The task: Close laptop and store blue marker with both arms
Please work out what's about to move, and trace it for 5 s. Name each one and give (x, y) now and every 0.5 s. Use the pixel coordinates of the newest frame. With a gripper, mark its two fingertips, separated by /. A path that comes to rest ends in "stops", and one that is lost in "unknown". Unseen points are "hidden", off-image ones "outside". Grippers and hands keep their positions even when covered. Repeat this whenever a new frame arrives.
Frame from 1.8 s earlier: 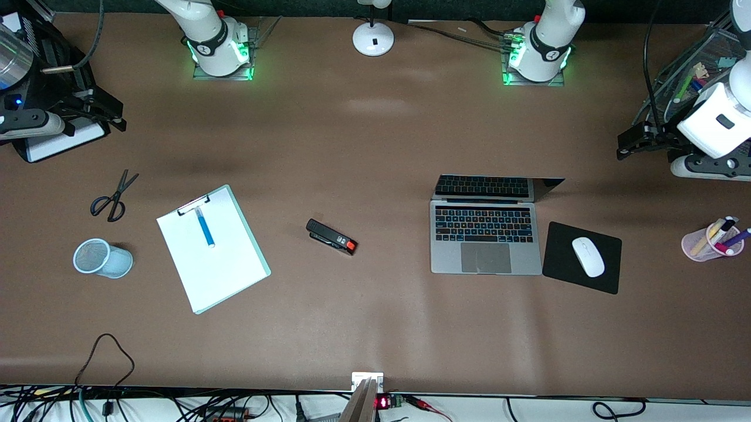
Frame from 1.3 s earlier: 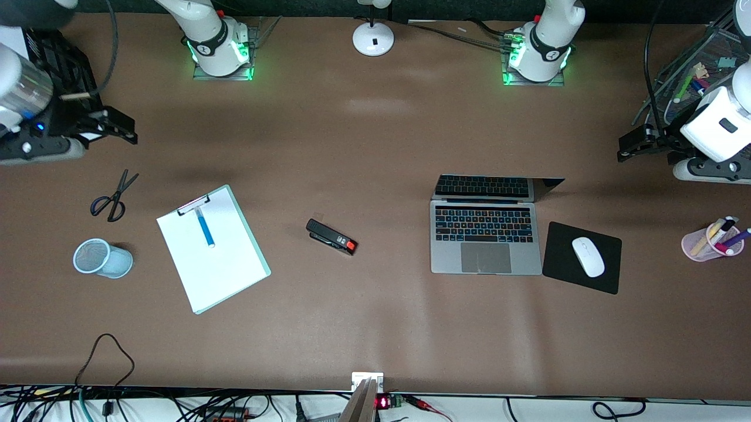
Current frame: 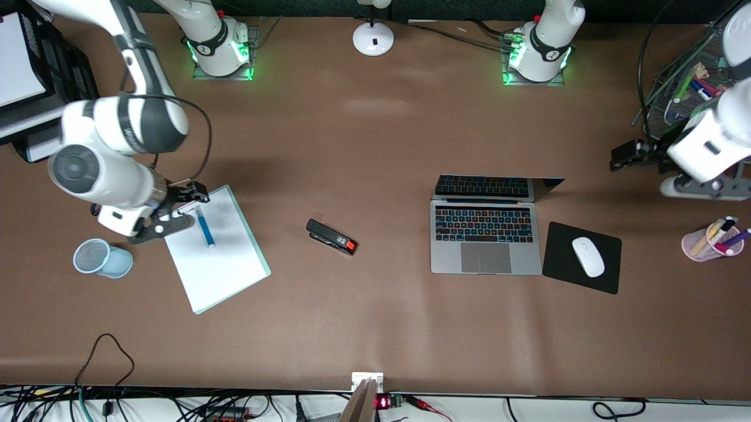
blue marker: (204, 226) hidden hidden hidden hidden hidden (160, 234) (113, 243) (82, 247) (75, 250) (77, 250)
robot's left gripper: (613, 168)/(658, 170) (610, 178)/(654, 180) (622, 175)/(643, 175) (595, 167)/(595, 167) (524, 162)/(525, 162) (491, 158)/(491, 158) (492, 178)/(492, 178) (500, 205)/(500, 205) (495, 227)/(495, 227) (497, 247)/(497, 247) (486, 256)/(486, 256)
robot's right gripper: (169, 210)/(200, 200) (188, 232)/(208, 220) (194, 241)/(208, 231) (200, 243)/(210, 236) (204, 244)/(212, 239) (202, 247)/(207, 243) (159, 245)/(165, 241) (123, 249)/(127, 243) (88, 255)/(92, 248) (73, 253)/(77, 246) (83, 253)/(87, 247)

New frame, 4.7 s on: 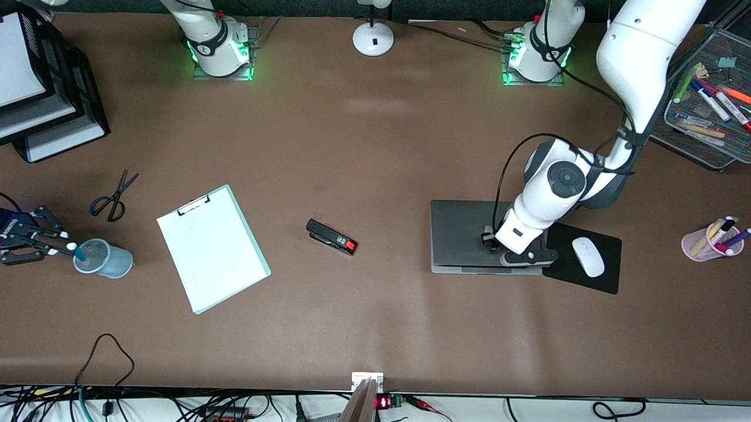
blue marker: (76, 251) (77, 250) (88, 251) (99, 261) stops
robot's left gripper: (493, 252)/(494, 252) (483, 259)/(484, 259) (485, 262)/(485, 262) (515, 252)/(515, 252) (537, 226)/(546, 225) (552, 194)/(594, 191) (611, 184)/(656, 179) (615, 169)/(662, 165) (604, 164)/(651, 163) stops
robot's right gripper: (77, 253)/(81, 246) (78, 252)/(82, 245) (87, 250)/(91, 243) (78, 254)/(89, 227) (59, 246)/(75, 213) (81, 217)/(106, 191) (99, 189)/(140, 179) (84, 166)/(128, 159) (68, 134)/(114, 128) (46, 132)/(94, 127) (58, 128)/(106, 122)

